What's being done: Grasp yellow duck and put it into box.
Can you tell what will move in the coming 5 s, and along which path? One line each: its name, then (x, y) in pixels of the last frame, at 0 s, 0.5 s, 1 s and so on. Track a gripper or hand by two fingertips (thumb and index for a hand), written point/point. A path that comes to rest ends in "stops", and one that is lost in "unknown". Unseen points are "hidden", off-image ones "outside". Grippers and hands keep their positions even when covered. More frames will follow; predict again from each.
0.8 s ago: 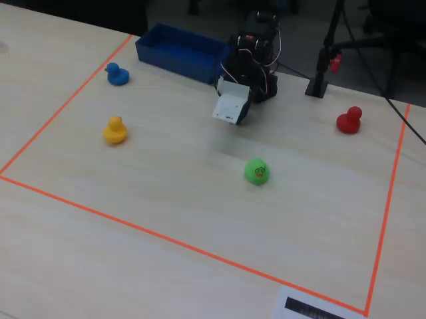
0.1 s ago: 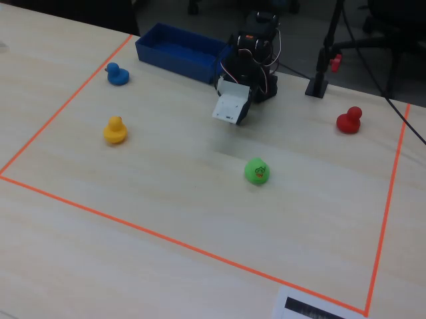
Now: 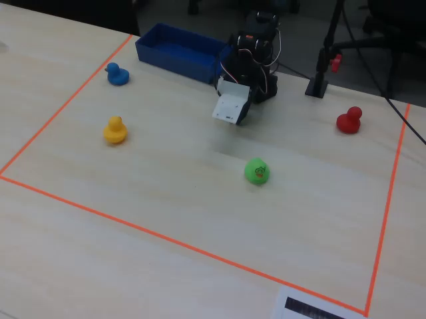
yellow rubber duck: (115, 131) (115, 131) (115, 131) (115, 131) (115, 131) (115, 131) (115, 131) (115, 131) (114, 131) (112, 132) (101, 139)
gripper: (233, 124)/(235, 124) (233, 124)/(235, 124) (233, 124)/(235, 124) (233, 124)/(235, 124) (233, 124)/(235, 124) (227, 124)/(227, 124) (183, 110)/(188, 112) (137, 98)/(142, 107) (127, 112)/(130, 122) (109, 120)/(111, 131) (112, 131)/(114, 143)

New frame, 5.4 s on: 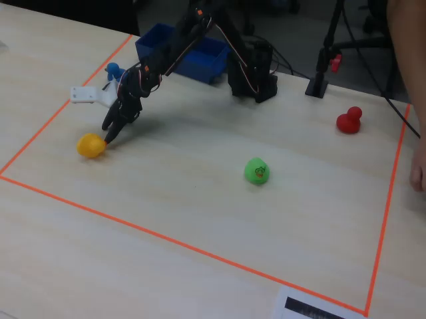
yellow rubber duck: (91, 146) (88, 148) (89, 143) (101, 108) (134, 58) (168, 35) (188, 29) (188, 50) hidden hidden (188, 58)
human hand: (418, 189)/(425, 191) (414, 202)/(423, 204) (413, 209)/(423, 211) outside outside outside outside outside outside outside outside
gripper: (101, 133)/(102, 144) (88, 142)/(89, 154) (82, 152)/(83, 162) (86, 111)/(85, 112) (125, 46)/(124, 47) (185, 19)/(183, 21) (191, 27)/(184, 30) (190, 28)/(179, 32) (156, 58)/(156, 58) (231, 124)/(231, 124) (237, 125)/(237, 125)

